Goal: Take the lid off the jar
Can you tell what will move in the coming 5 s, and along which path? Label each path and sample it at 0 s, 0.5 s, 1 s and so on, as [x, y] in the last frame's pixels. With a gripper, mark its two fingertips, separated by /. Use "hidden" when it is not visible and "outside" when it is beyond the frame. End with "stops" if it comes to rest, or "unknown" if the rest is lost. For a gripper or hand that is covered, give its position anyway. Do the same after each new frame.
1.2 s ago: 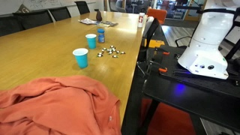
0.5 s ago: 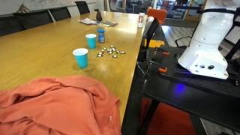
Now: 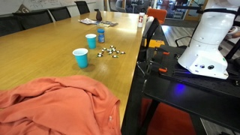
gripper: outside outside outside/[100, 0] [107, 14]/[97, 14] [104, 23]/[94, 22] [102, 26]/[93, 25] [102, 27]/[93, 26] [106, 30]/[98, 30] [106, 31]/[97, 31] [105, 31]/[96, 31] [104, 32]/[97, 32]

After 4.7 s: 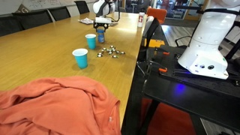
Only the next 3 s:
blue jar lid: [101, 31] [100, 30] [99, 24] [106, 23] [119, 30] [120, 41] [121, 44]
gripper: [104, 32]/[97, 32] [104, 31]/[97, 31] [103, 26]/[96, 25] [110, 22]/[103, 22] [123, 31]/[116, 32] [125, 43]/[118, 44] [123, 35]/[115, 35]

